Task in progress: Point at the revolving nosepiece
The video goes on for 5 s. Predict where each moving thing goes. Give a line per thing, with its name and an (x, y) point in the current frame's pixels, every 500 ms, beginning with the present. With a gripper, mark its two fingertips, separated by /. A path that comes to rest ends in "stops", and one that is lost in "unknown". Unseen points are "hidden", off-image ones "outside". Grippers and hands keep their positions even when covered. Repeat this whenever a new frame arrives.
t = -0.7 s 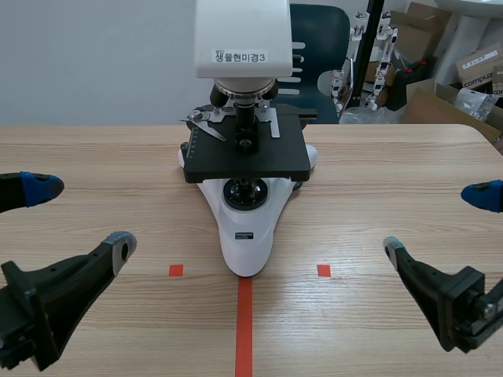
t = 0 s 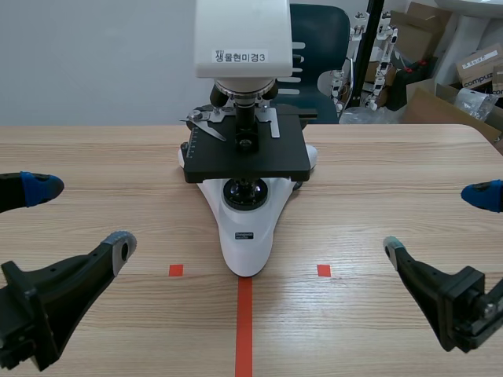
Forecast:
robot's right gripper: (402, 238)/(477, 191) (403, 242)/(477, 195) (434, 204)/(461, 188) (392, 169)/(393, 169) (349, 129)/(349, 128) (338, 120)/(339, 120) (323, 104)/(324, 103) (314, 107)/(315, 107) (314, 115)/(315, 114) stops

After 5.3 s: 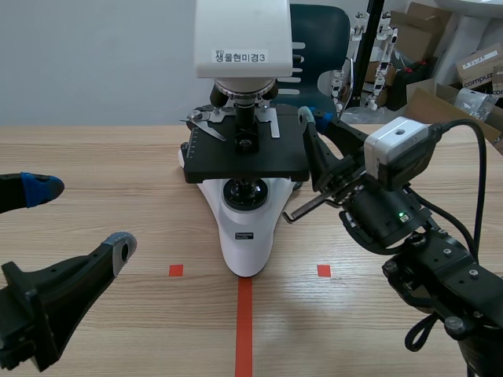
robot's right gripper: (314, 115)/(315, 114) (314, 115)/(315, 114) (314, 115)/(315, 114) (314, 115)/(315, 114) (314, 115)/(315, 114) (308, 130)/(327, 119) (309, 144)/(370, 102) (303, 179)/(378, 120) (324, 270)/(397, 198) (341, 284)/(415, 206) (355, 233)/(427, 166)

